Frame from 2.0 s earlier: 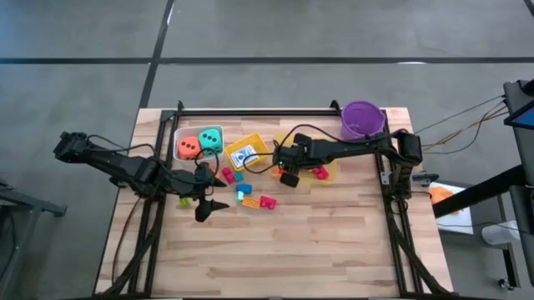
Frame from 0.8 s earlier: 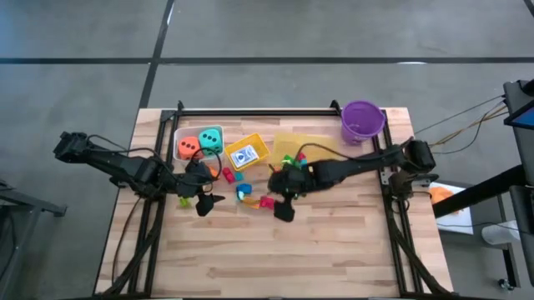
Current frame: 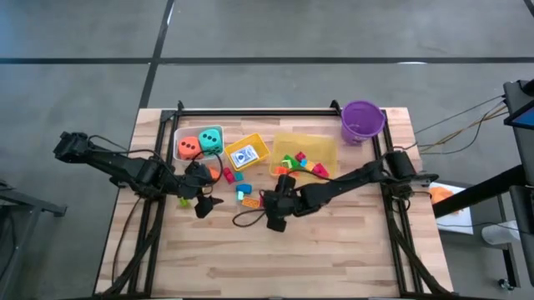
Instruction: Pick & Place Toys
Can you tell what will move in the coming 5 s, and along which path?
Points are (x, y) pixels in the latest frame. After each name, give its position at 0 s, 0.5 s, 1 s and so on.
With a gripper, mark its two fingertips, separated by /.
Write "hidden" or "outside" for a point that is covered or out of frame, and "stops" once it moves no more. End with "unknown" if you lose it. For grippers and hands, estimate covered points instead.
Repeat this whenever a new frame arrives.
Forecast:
pink toy brick: (268, 203) hidden hidden hidden hidden (285, 170) (300, 161) (311, 156) stops
robot's right gripper: (268, 208)/(271, 196) (268, 206)/(271, 195) (267, 208)/(270, 198) (267, 207)/(269, 199) (271, 193)/(274, 185) (298, 168)/(302, 161) (302, 161)/(306, 155) (314, 162)/(319, 156) (312, 164)/(318, 158) (309, 165)/(317, 156) (309, 163)/(317, 152)

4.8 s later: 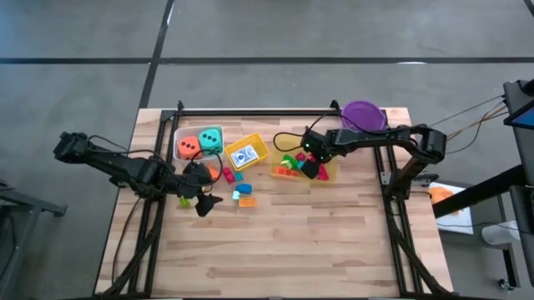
orange toy brick: (247, 202) (247, 202) (247, 202) (247, 202) hidden hidden (249, 206) (258, 217) (267, 216) stops
robot's left gripper: (215, 183)/(222, 199) (215, 184)/(221, 202) (235, 191)/(235, 213) (243, 194)/(243, 214) (245, 197)/(245, 216) (243, 202)/(243, 214) (245, 201)/(246, 208) (255, 220)/(254, 227) (268, 215)/(265, 223) (270, 214)/(266, 221) (265, 220)/(261, 227)
robot's right gripper: (309, 166)/(317, 155) (307, 167)/(314, 155) (301, 181)/(308, 167) (301, 188)/(308, 174) (298, 189)/(306, 175) (299, 194)/(306, 178) (300, 198)/(307, 183) (291, 220)/(291, 201) (284, 221)/(283, 202) (274, 224)/(273, 205) (262, 223)/(262, 205)

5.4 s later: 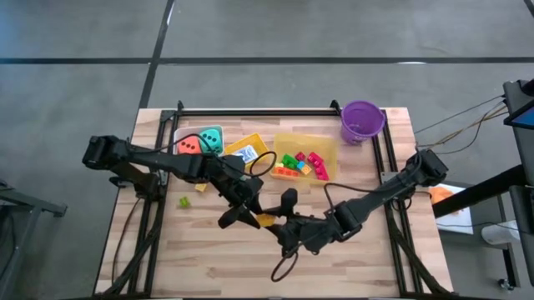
orange toy brick: (265, 220) (264, 223) (264, 226) (271, 218) (276, 211) hidden hidden hidden hidden hidden hidden
robot's left gripper: (264, 220)/(260, 227) (263, 220)/(259, 227) (262, 221)/(256, 230) (253, 212)/(246, 226) (229, 181)/(231, 197) (221, 173)/(228, 188) (223, 173)/(229, 188) (227, 172)/(234, 187) (225, 170)/(233, 184) (226, 175)/(234, 190) (224, 178)/(234, 190)
robot's right gripper: (262, 222)/(262, 211) (262, 224)/(262, 218) (262, 229)/(261, 223) (262, 229)/(262, 223) (276, 207)/(278, 202) (294, 174)/(297, 170) (308, 168)/(310, 165) (321, 152)/(324, 149) (320, 155)/(322, 153) (318, 157)/(324, 151) (316, 158)/(325, 148)

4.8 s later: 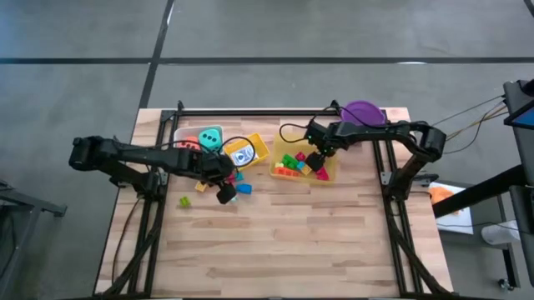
small light blue toy brick: (232, 196) hidden hidden hidden hidden hidden hidden (273, 177) (274, 179) (274, 184) (274, 185)
robot's left gripper: (226, 176)/(234, 190) (224, 185)/(235, 196) (225, 191)/(238, 201) (227, 192)/(236, 199) (231, 195)/(235, 199) (240, 194)/(242, 197) (263, 177)/(264, 180) (274, 178)/(273, 182) stops
robot's right gripper: (316, 159)/(325, 150) (314, 157)/(323, 147) (310, 161)/(319, 150) (309, 165)/(317, 153) (308, 167)/(316, 155) (304, 177)/(309, 162) (285, 194)/(286, 176) (279, 187)/(284, 171) (268, 183)/(273, 168) (266, 184)/(269, 176) (267, 185)/(269, 178)

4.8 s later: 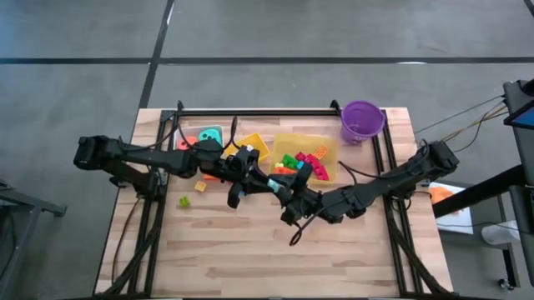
small light blue toy brick: (274, 185) (274, 186) (276, 183) hidden hidden (307, 142) (302, 145) hidden hidden (297, 151) (296, 151)
robot's left gripper: (276, 183)/(274, 187) (277, 178)/(273, 189) (277, 176)/(273, 191) (252, 169)/(255, 182) (224, 160)/(234, 171) (219, 155)/(231, 166) (219, 155)/(231, 165) (219, 155)/(230, 165) (219, 155)/(230, 165) (219, 156)/(230, 166) (221, 167)/(230, 179)
robot's right gripper: (266, 185)/(268, 177) (267, 185)/(269, 179) (270, 181)/(272, 175) (281, 164)/(283, 157) (300, 153)/(302, 147) (306, 149)/(309, 145) (302, 154)/(305, 149) (302, 155)/(306, 149) (301, 158)/(305, 152) (300, 161)/(308, 150) (299, 163)/(307, 151)

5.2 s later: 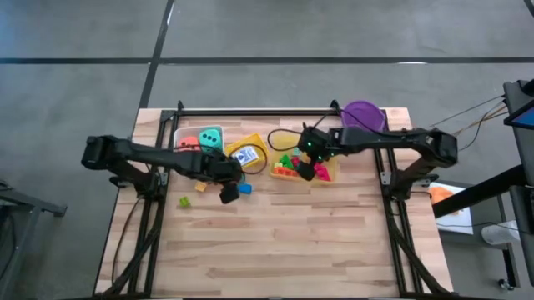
blue rounded toy brick: (244, 188) (244, 188) hidden hidden (250, 202) (262, 214) (265, 222) (261, 235) (260, 238) (258, 241) (257, 242)
robot's left gripper: (229, 170)/(235, 184) (240, 177)/(240, 193) (244, 183)/(243, 198) (246, 189)/(246, 195) (250, 201)/(250, 207) (264, 217)/(262, 223) (267, 223)/(265, 228) (261, 237)/(258, 243) (261, 239)/(257, 244) (258, 242)/(254, 248) (258, 243)/(254, 248)
robot's right gripper: (298, 167)/(306, 153) (303, 196)/(307, 180) (304, 214)/(304, 196) (296, 225)/(293, 205) (292, 234)/(288, 213) (287, 238)/(282, 214) (272, 240)/(269, 217) (262, 244)/(259, 229) (259, 244)/(256, 233) (258, 246)/(254, 236) (257, 246)/(254, 238)

